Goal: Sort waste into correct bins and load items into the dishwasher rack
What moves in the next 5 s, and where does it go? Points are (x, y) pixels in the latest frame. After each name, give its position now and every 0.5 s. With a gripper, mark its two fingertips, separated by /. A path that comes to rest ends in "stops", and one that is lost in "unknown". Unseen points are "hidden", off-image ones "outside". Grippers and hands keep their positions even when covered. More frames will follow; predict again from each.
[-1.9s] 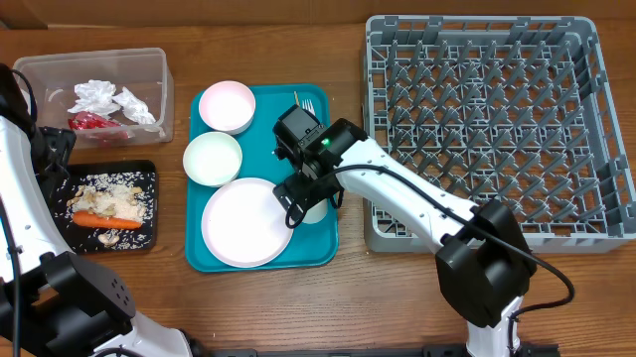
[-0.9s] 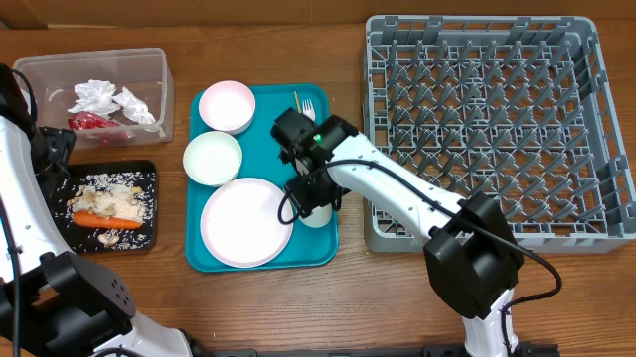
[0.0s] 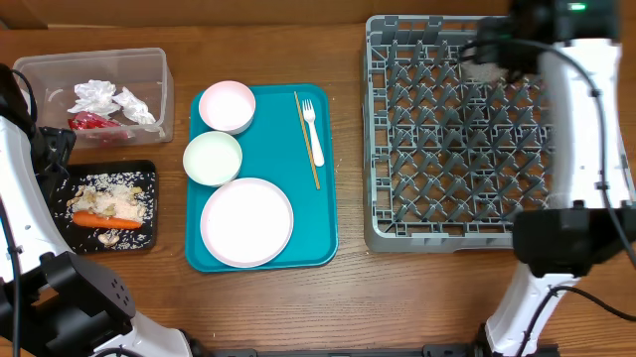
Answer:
white cup: (484, 67) (479, 84) (473, 100) (473, 101) (473, 99) (473, 99) (473, 99) (473, 99) (473, 99) (473, 99) hidden
wooden chopstick: (307, 141) (307, 141) (307, 141) (307, 141) (307, 141) (307, 141) (307, 141) (302, 142) (293, 143) (296, 141) (385, 40)
robot's right gripper: (478, 52)/(512, 57) (478, 71)/(508, 78) (460, 87)/(504, 97) (361, 76)/(406, 78) (286, 126)/(322, 118) (288, 147)/(319, 140) (283, 152)/(314, 144) (284, 154)/(312, 146) (296, 155)/(296, 155) (301, 148)/(302, 148) (407, 56)/(407, 56)

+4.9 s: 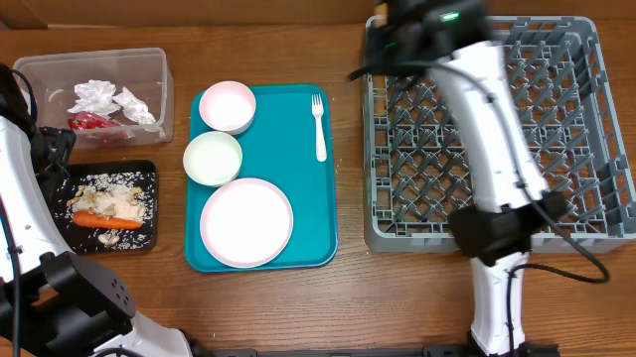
wooden chopstick: (381, 35) (400, 60) hidden hidden (376, 118) stops
robot's right gripper: (386, 61)/(386, 61) (398, 75)/(399, 75) (375, 93)/(409, 96) (306, 108)/(341, 105) (293, 117)/(325, 116) (293, 124)/(323, 122) (293, 131)/(323, 129) (294, 127)/(324, 125) (298, 127)/(327, 125) (298, 135)/(322, 133) (308, 138)/(314, 137)

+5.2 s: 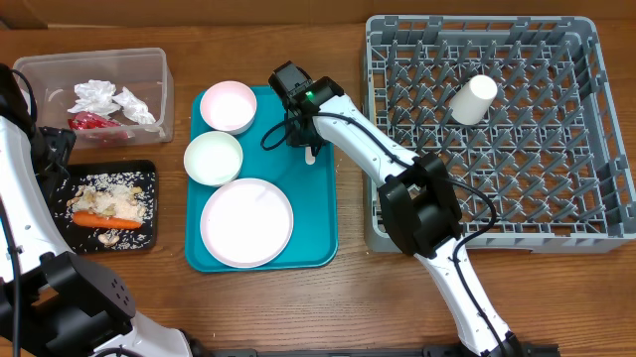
white plastic fork: (309, 131) (307, 134) (320, 112) (364, 67) (389, 68) (383, 101) (379, 110) stops
robot's right gripper: (308, 138)/(313, 138) (307, 141)/(310, 141) (303, 125)/(303, 125) (389, 62)/(389, 62) (383, 71)/(391, 71) (365, 91)/(399, 93) (285, 135)/(327, 127) (273, 201)/(315, 182) (286, 222)/(326, 205) (292, 214)/(304, 210) (301, 215)/(301, 215)

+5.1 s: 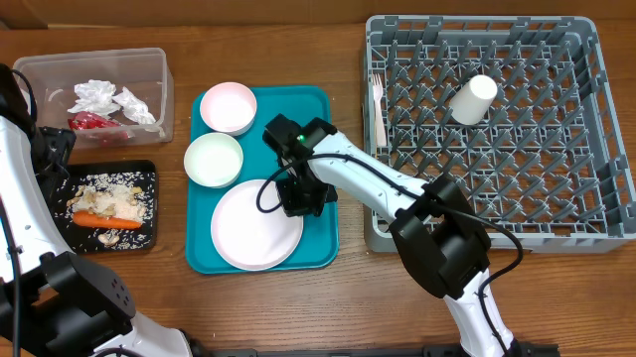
pale pink plate: (256, 225) (332, 168) (495, 67) (555, 47) (547, 64) (539, 78) (532, 98) stops
robot's right gripper: (301, 214)/(302, 214) (368, 147)/(368, 147) (571, 76)/(571, 76) (620, 63)/(621, 63) (595, 73)/(595, 73) (582, 81)/(583, 81) (530, 74)/(557, 77) (422, 52)/(478, 59) (291, 95)/(334, 92) (233, 153)/(266, 150) (226, 171)/(259, 168)

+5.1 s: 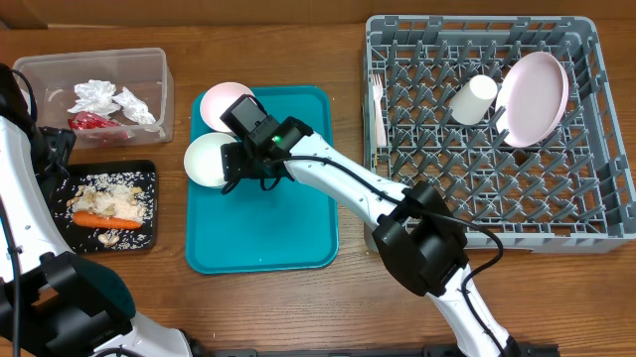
white bowl: (214, 160) (214, 160) (222, 167) (261, 150) (357, 114) (450, 98) (514, 128) (577, 158) (568, 168) (539, 174) (474, 154)
robot's right gripper: (227, 168)/(259, 165) (235, 168)/(257, 166) (247, 170)/(256, 169) (287, 155)/(287, 155) (416, 95)/(416, 95) (482, 115)/(482, 115) (565, 152)/(566, 152) (609, 178)/(609, 179) (594, 197)/(594, 198) (557, 199)/(557, 199) (489, 182)/(491, 183)

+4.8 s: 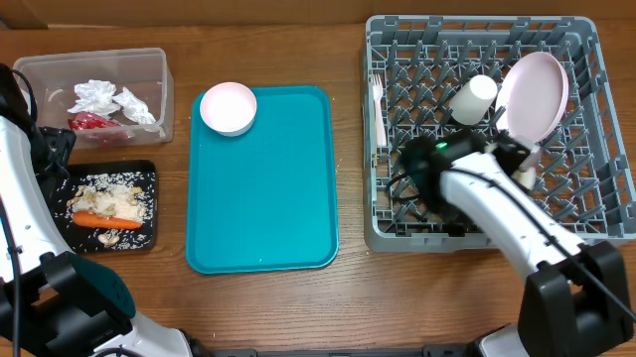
white bowl: (509, 169) (422, 133) (435, 134) (437, 135) (437, 136) (437, 136) (438, 137) (441, 134) (408, 104) (397, 109) (410, 113)
robot's right gripper: (523, 192)/(523, 192) (448, 156)/(450, 157) (462, 149)/(481, 157) (431, 99)/(476, 112) (407, 127)/(434, 128) (413, 131)/(430, 131) (414, 133)/(419, 133) (416, 132)/(417, 132) (393, 95)/(393, 95) (388, 109)/(388, 109) (406, 108)/(406, 108)

